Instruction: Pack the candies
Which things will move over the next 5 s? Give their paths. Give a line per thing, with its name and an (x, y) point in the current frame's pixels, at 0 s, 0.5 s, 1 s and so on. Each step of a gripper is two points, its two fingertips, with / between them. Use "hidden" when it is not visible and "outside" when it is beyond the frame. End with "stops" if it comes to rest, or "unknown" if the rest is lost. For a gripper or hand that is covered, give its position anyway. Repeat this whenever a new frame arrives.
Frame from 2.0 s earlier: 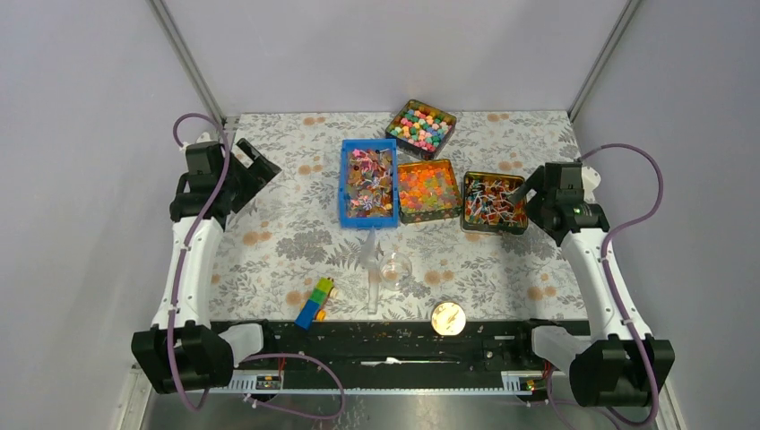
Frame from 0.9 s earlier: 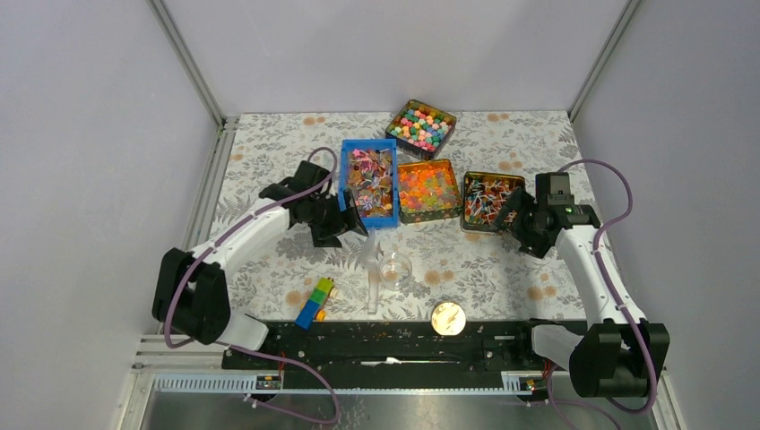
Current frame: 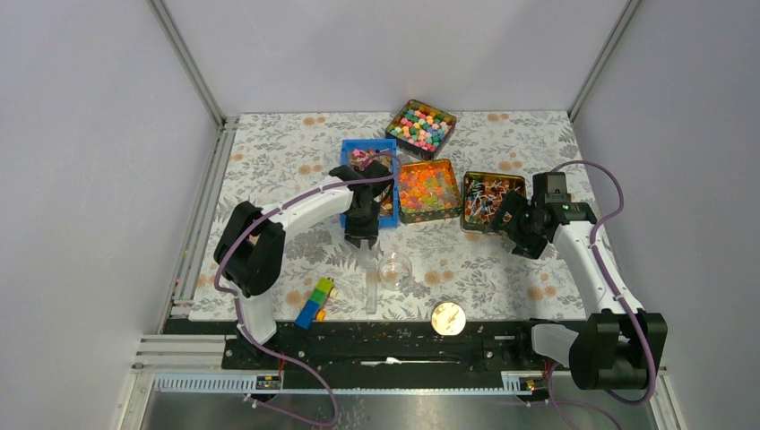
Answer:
clear plastic scoop: (372, 268) (369, 268) (368, 268) (372, 268) (361, 255) (326, 194) (320, 173) (322, 168) (329, 172) (337, 172) (341, 172)
robot's left gripper: (360, 246)/(369, 246) (355, 249)/(361, 250) (350, 249)/(357, 249) (362, 252)/(363, 252) (349, 239)/(349, 239) (313, 189)/(313, 189) (309, 173)/(309, 172) (318, 168)/(318, 167) (324, 171)/(324, 171) (326, 177)/(326, 176) (326, 179)/(326, 178)
robot's right gripper: (484, 230)/(512, 250) (482, 233)/(509, 252) (480, 232)/(506, 251) (475, 227)/(502, 245) (464, 216)/(493, 229) (431, 198)/(464, 197) (366, 197)/(399, 179) (352, 213)/(379, 189) (364, 217)/(383, 196) (365, 213)/(381, 193) (368, 211)/(379, 196)

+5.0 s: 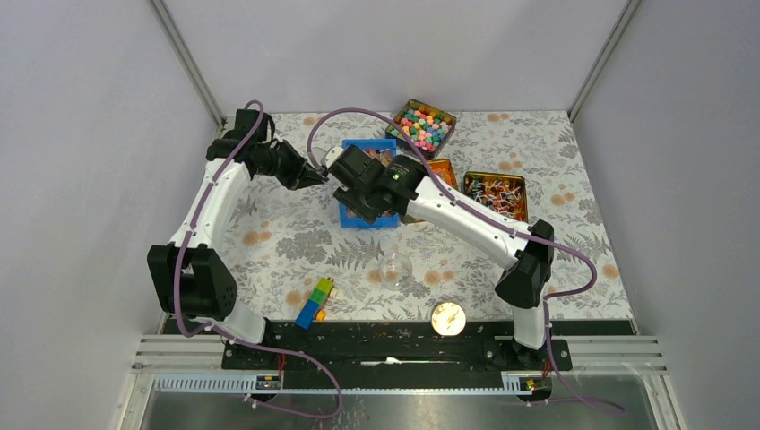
clear plastic scoop: (341, 172) (341, 172) (341, 173) (343, 176) (355, 170) (372, 166) (380, 172) (380, 181) (389, 186) (403, 188) (411, 186)
robot's left gripper: (326, 179)/(326, 178) (326, 179)/(326, 179) (326, 182)/(326, 181) (320, 190)/(331, 172) (309, 176)/(326, 151) (311, 149)/(329, 130) (345, 161)/(360, 144) (352, 186)/(363, 175) (341, 177)/(360, 164) (334, 197)/(353, 189) (346, 205)/(364, 196)
robot's right gripper: (368, 211)/(379, 196) (365, 214)/(380, 194) (367, 211)/(376, 199) (370, 213)/(377, 204) (380, 214)/(389, 206) (396, 204)/(405, 200) (398, 205)/(407, 202) (396, 199)/(404, 195) (399, 202)/(408, 199) (420, 205)/(429, 202) (421, 202)/(429, 199)

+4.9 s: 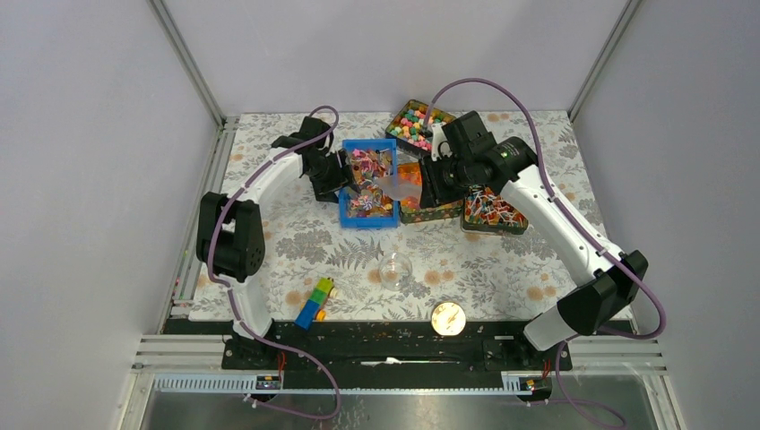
clear plastic scoop: (408, 188) (418, 182) (427, 176) (437, 175) (435, 177) (432, 178) (424, 181) (412, 184) (404, 182) (404, 182) (398, 192)
clear round jar: (395, 271) (395, 271) (395, 271) (395, 271) (393, 270) (383, 262) (367, 257) stops
robot's left gripper: (341, 200)/(359, 191) (357, 210)/(375, 201) (360, 229)/(379, 223) (377, 253)/(391, 253) (379, 258)/(383, 259) (366, 254)/(367, 254) (350, 248)/(355, 250) (334, 229)/(361, 229) (309, 198)/(340, 189) (287, 174)/(313, 156) (330, 203)/(348, 180)
robot's right gripper: (422, 205)/(430, 202) (418, 198)/(426, 195) (427, 192)/(436, 189) (444, 189)/(453, 188) (443, 193)/(453, 192) (440, 194)/(449, 192) (433, 194)/(441, 193) (425, 196)/(434, 194) (417, 195)/(426, 192) (417, 193)/(426, 191) (411, 198)/(420, 195)

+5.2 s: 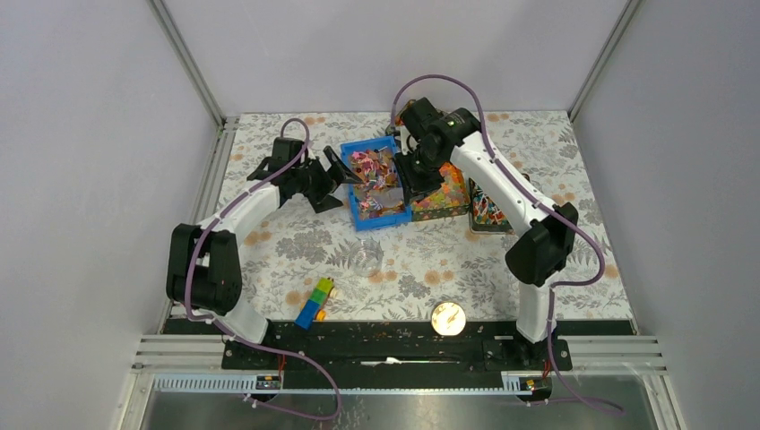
clear plastic scoop: (395, 196) (399, 203) (402, 208) (396, 208) (390, 206) (386, 204) (386, 202) (389, 204) (394, 208) (398, 213) (389, 209)
robot's left gripper: (342, 202)/(361, 181) (340, 204)/(361, 187) (348, 208)/(360, 199) (351, 206)/(359, 200) (351, 205)/(359, 201) (351, 205)/(359, 201) (341, 196)/(358, 187) (326, 187)/(350, 178) (322, 198)/(346, 188) (320, 208)/(344, 199) (321, 208)/(345, 198)
robot's right gripper: (406, 204)/(415, 201) (408, 208)/(418, 205) (412, 221)/(421, 218) (405, 217)/(415, 214) (399, 216)/(408, 213) (400, 226)/(409, 222) (399, 222)/(407, 218) (404, 224)/(412, 220) (409, 228)/(417, 223) (416, 232)/(424, 227) (408, 231)/(416, 226)

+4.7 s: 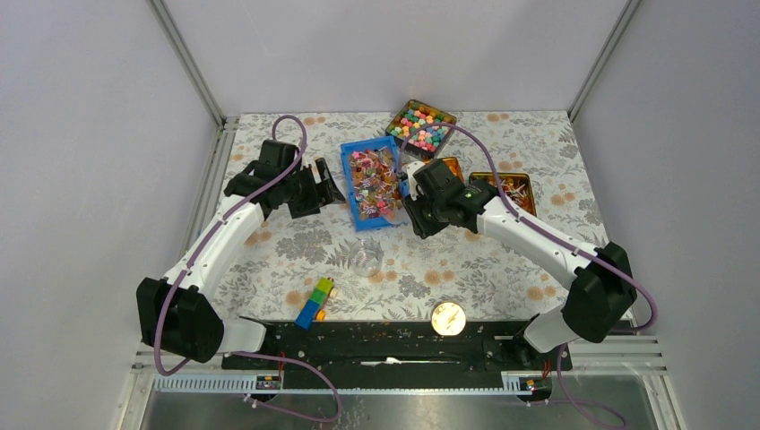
clear plastic scoop: (399, 214) (384, 207) (380, 206) (379, 205) (380, 203) (382, 200) (382, 197) (384, 196) (384, 193) (387, 191) (393, 197)
robot's right gripper: (416, 231)/(424, 226) (404, 227)/(411, 222) (397, 220)/(406, 216) (393, 225)/(401, 221) (393, 229)/(400, 225) (385, 223)/(398, 217) (387, 218)/(397, 213) (389, 220)/(396, 216) (397, 223)/(404, 219) (406, 226)/(413, 222) (415, 230)/(422, 225)

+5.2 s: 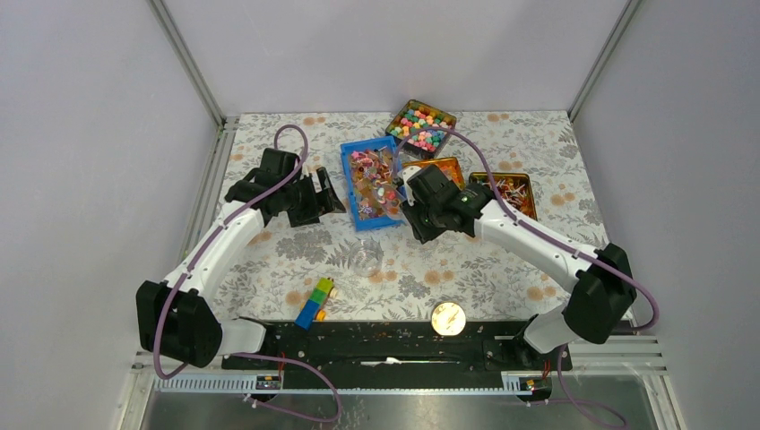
clear plastic scoop: (394, 201) (396, 216) (398, 230) (400, 243) (394, 254) (391, 258) stops
robot's left gripper: (319, 219)/(344, 209) (318, 221)/(344, 211) (319, 222)/(344, 212) (319, 220)/(343, 210) (309, 215)/(336, 206) (302, 196)/(332, 189) (302, 203)/(332, 195) (303, 205)/(332, 198) stops
robot's right gripper: (417, 235)/(424, 230) (423, 244)/(430, 238) (431, 264)/(437, 257) (432, 271)/(437, 264) (429, 281)/(434, 274) (426, 284)/(431, 276) (422, 281)/(427, 273) (421, 278)/(426, 271) stops

